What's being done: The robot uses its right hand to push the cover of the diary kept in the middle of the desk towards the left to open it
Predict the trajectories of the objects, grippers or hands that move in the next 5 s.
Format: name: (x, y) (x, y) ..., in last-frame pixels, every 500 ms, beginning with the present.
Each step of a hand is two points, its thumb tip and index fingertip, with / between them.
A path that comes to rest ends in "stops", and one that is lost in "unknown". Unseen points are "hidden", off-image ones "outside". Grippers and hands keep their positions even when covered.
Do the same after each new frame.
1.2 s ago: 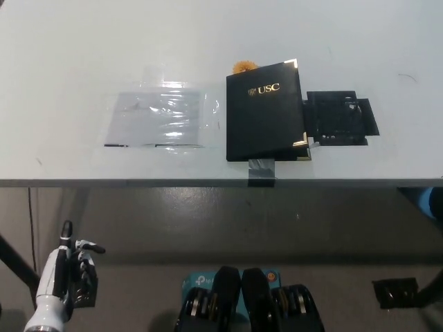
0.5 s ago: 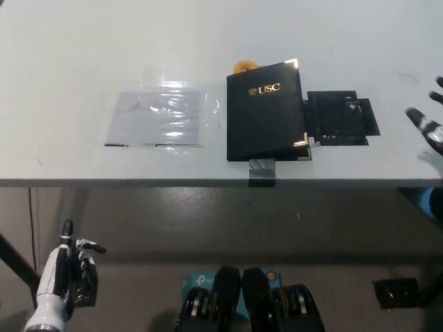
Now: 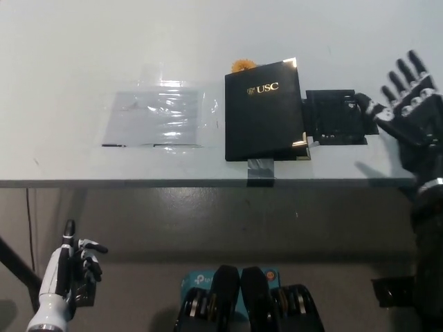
black USC diary: (267, 113) (267, 113) (267, 113) (264, 112) (259, 111) (255, 110) (256, 107) (241, 110) (221, 116) (219, 119) (225, 115)
left robot hand: (71, 221)/(107, 251) (71, 220)/(108, 250) (74, 219)/(111, 250) (76, 222)/(113, 252) (78, 222)/(114, 252) (82, 219)/(117, 251) (88, 219)/(122, 251) (90, 217)/(124, 248) (91, 214)/(125, 243) (95, 211)/(128, 242) (97, 212)/(129, 245)
right robot hand: (357, 96)/(410, 52) (319, 118)/(352, 98) (315, 124)/(350, 102) (295, 114)/(328, 95) (269, 102)/(302, 88) (244, 114)/(281, 105) (203, 128)/(254, 107) (190, 151)/(228, 109) (183, 178)/(201, 115) (185, 209)/(167, 142) (186, 209)/(167, 140)

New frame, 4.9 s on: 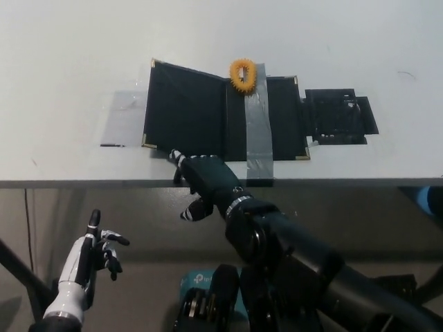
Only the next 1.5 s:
left robot hand: (97, 211)/(129, 243) (96, 217)/(129, 250) (91, 219)/(124, 253) (84, 221)/(119, 251)
right robot hand: (182, 216)/(159, 148) (202, 181)/(203, 108) (307, 176)/(332, 110) (403, 225)/(424, 180)

